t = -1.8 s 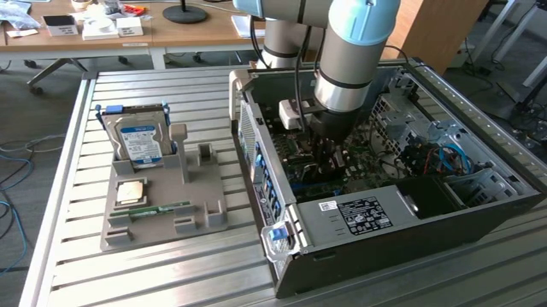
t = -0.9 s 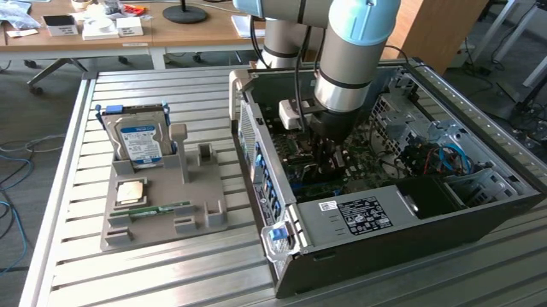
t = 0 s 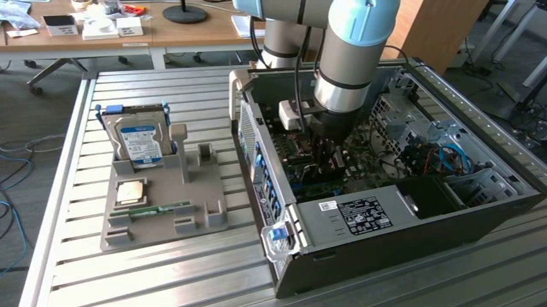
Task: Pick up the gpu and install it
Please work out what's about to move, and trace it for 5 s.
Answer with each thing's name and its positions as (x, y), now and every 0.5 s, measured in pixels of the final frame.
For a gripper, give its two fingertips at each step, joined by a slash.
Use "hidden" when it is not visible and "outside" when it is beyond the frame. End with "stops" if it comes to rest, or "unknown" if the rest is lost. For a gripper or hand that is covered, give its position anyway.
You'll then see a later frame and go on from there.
gripper: (315, 169)/(318, 176) (315, 170)/(318, 177) (315, 170)/(318, 177) (315, 170)/(318, 177) (315, 170)/(318, 177) (313, 166)/(320, 180) (312, 160)/(322, 184) (311, 157)/(324, 185) stops

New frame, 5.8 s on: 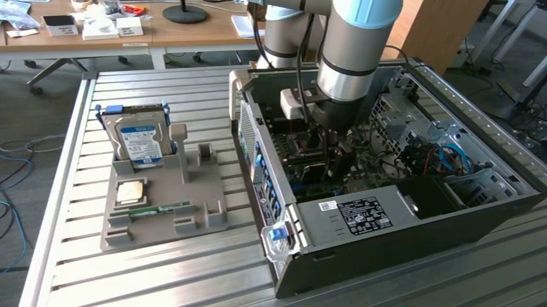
gripper: (313, 149)/(327, 178) (314, 146)/(328, 176) (314, 144)/(329, 173) (315, 140)/(330, 170) (316, 137)/(331, 167) (317, 135)/(332, 165) (318, 132)/(333, 162) stops

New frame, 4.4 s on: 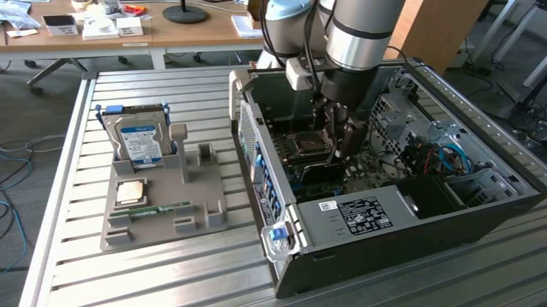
gripper: (318, 131)/(334, 161) (318, 130)/(333, 160) (318, 130)/(334, 160) (319, 127)/(335, 158) (319, 125)/(335, 155) (320, 122)/(337, 152) (320, 122)/(337, 152) (320, 122)/(337, 152) (320, 122)/(336, 152) (321, 127)/(334, 150) (323, 132)/(331, 148)

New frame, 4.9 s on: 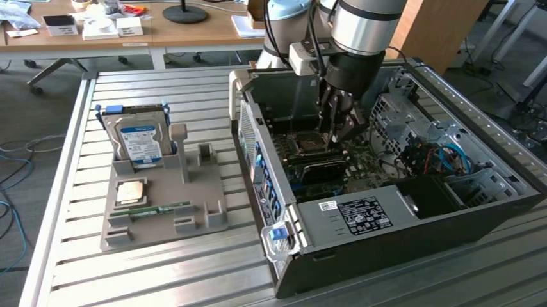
gripper: (322, 130)/(332, 148) (324, 136)/(329, 144) (326, 139)/(327, 141) (327, 140)/(327, 140) (326, 141)/(327, 141) (325, 144)/(325, 144) (324, 146)/(324, 146) (324, 146)/(324, 146) (323, 145)/(323, 146) (322, 147)/(322, 148) (321, 151)/(321, 151)

